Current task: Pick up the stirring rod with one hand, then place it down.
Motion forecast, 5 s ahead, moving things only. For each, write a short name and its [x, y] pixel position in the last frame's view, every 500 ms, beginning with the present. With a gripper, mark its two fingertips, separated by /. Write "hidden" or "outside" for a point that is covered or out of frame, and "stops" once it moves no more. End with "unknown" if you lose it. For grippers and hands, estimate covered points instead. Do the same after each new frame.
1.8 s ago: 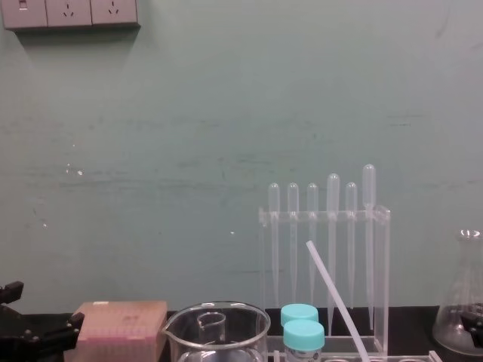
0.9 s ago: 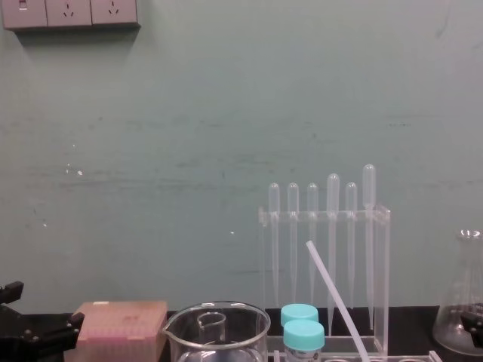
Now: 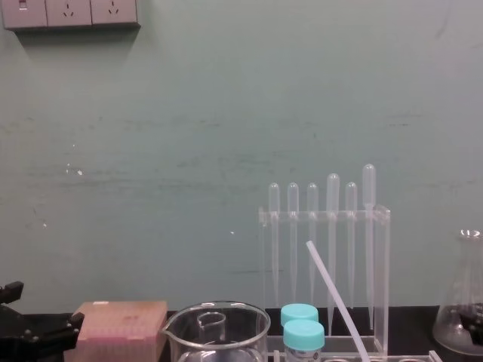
white stirring rod: [358, 343] [358, 343] [358, 343] [358, 343] [358, 343] [358, 340] [358, 324] [359, 308] [369, 219] [377, 186] [383, 172]
right black gripper: [463, 319]/[481, 298] [368, 264]/[417, 252] [339, 271]/[386, 259] [309, 278]/[356, 267] [295, 281]/[334, 272] [304, 275]/[327, 269] [315, 256]/[334, 251] [326, 237]/[341, 234] [352, 149]/[367, 147] [362, 117]/[377, 116] [368, 103]/[383, 102]

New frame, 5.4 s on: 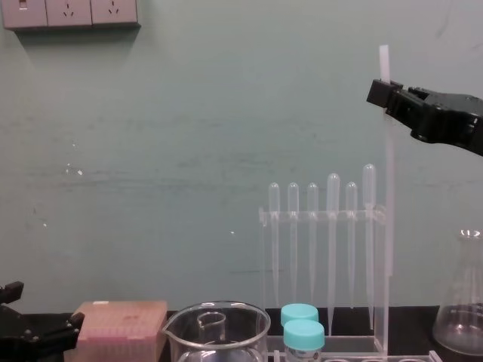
white stirring rod: [389, 161] [389, 163] [389, 165] [388, 169] [387, 172] [384, 176] [382, 191] [381, 239] [372, 271] [368, 298] [372, 319]
right black gripper: [372, 92]/[388, 91] [371, 94]/[387, 93] [371, 96]/[387, 95] [370, 99]/[386, 99] [369, 103]/[385, 103] [366, 107]/[382, 107] [363, 122]/[379, 122] [361, 171]/[376, 170] [351, 203]/[366, 201] [346, 228]/[361, 226] [349, 250]/[363, 248]

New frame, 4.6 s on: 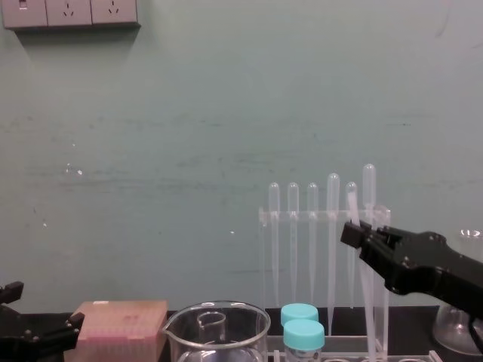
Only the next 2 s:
white stirring rod: [368, 303] [373, 323] [367, 329] [362, 336] [356, 342]
right black gripper: [346, 233]/[360, 231] [349, 254]/[364, 252] [350, 255]/[375, 247] [351, 256]/[386, 243] [352, 257]/[397, 238]

